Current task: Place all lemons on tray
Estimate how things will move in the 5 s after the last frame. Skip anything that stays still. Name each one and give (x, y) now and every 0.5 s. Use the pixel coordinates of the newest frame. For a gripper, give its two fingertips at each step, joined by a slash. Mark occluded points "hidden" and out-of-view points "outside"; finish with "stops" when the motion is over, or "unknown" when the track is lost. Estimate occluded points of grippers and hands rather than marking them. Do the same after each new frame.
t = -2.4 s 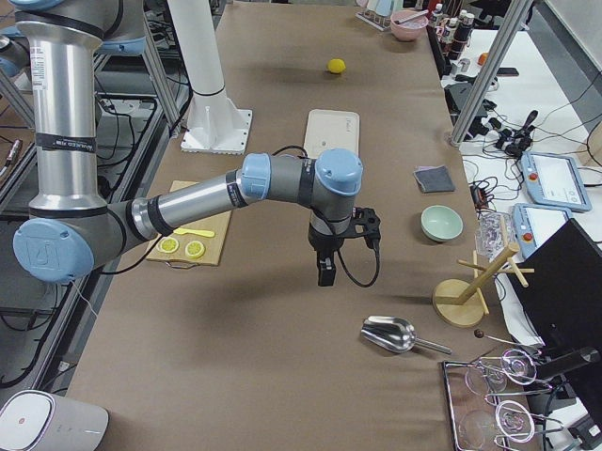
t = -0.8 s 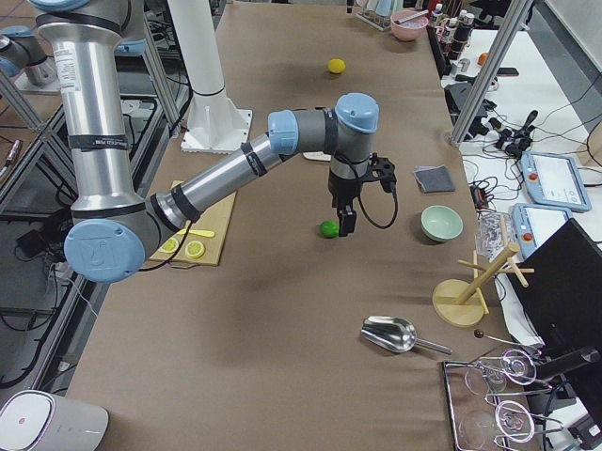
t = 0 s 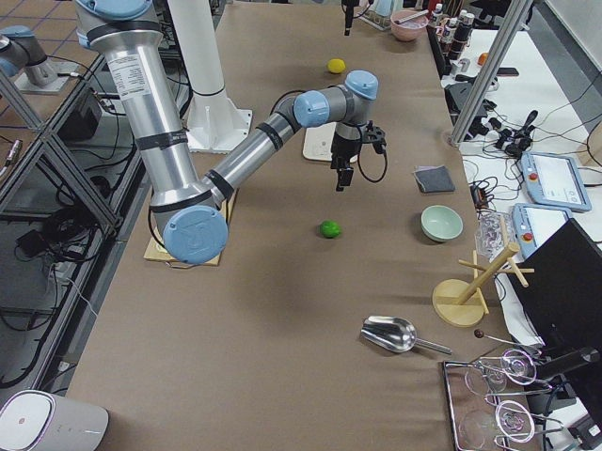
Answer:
green lime: (329, 228) (329, 228) (329, 228) (329, 228) (329, 228) (329, 228) (329, 228) (329, 228) (330, 230) (333, 218) (335, 205)
robot's left gripper: (347, 28)/(347, 36) (335, 29)/(336, 38) (331, 49)/(332, 58) (331, 57)/(332, 66) (332, 59)/(333, 68) (333, 59)/(333, 68) (335, 62)/(335, 71) (337, 64)/(336, 73) (337, 64)/(337, 73) (337, 65)/(337, 71) (340, 60)/(340, 67)
robot's right gripper: (334, 171)/(340, 191) (331, 188)/(339, 208) (326, 209)/(333, 230) (331, 223)/(337, 244) (330, 220)/(334, 240) (328, 216)/(330, 236) (326, 218)/(329, 237) (325, 225)/(327, 244) (325, 229)/(326, 243) (325, 225)/(327, 237) (327, 207)/(328, 219)

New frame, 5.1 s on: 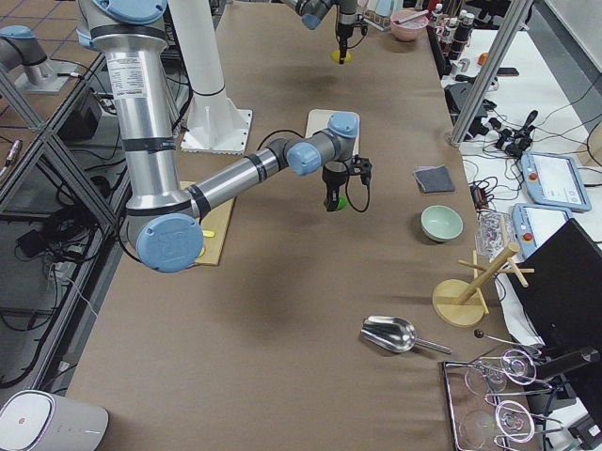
yellow lemon: (341, 56) (346, 48) hidden hidden (325, 93) hidden hidden hidden hidden (329, 114) (329, 114)
green lime: (336, 201) (345, 167) (346, 146) (341, 138) (337, 135) (334, 138) (332, 143) stops
robot's left gripper: (341, 58)/(342, 64) (349, 46)/(350, 53) (341, 58)/(343, 66) (325, 77)/(327, 86) (323, 91)/(327, 100) (327, 104)/(330, 113) (328, 112)/(331, 121) (329, 114)/(331, 122) (328, 112)/(332, 122) (330, 102)/(333, 114) (342, 70)/(343, 81)
robot's right gripper: (330, 199)/(331, 210) (342, 160)/(343, 171) (340, 144)/(340, 154) (331, 136)/(331, 144) (330, 133)/(330, 141) (335, 140)/(334, 147) (329, 143)/(329, 150) (326, 146)/(326, 153) (326, 140)/(325, 153) (331, 134)/(329, 149) (331, 156)/(332, 174)

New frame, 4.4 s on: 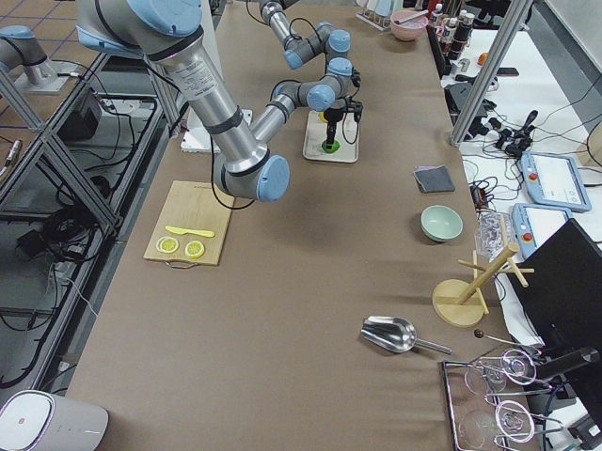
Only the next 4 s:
robot's left gripper: (329, 105)/(333, 117) (340, 73)/(342, 84) (355, 41)/(354, 51) (354, 16)/(352, 24) (345, 6)/(342, 12) (333, 0)/(330, 6) outside/(327, 1) outside outside
robot's right gripper: (330, 135)/(329, 149) (330, 152)/(331, 169) (340, 191)/(345, 212) (348, 239)/(358, 266) (335, 257)/(345, 287) (316, 260)/(324, 292) (326, 292)/(332, 326) (329, 299)/(335, 334) (329, 298)/(335, 334)

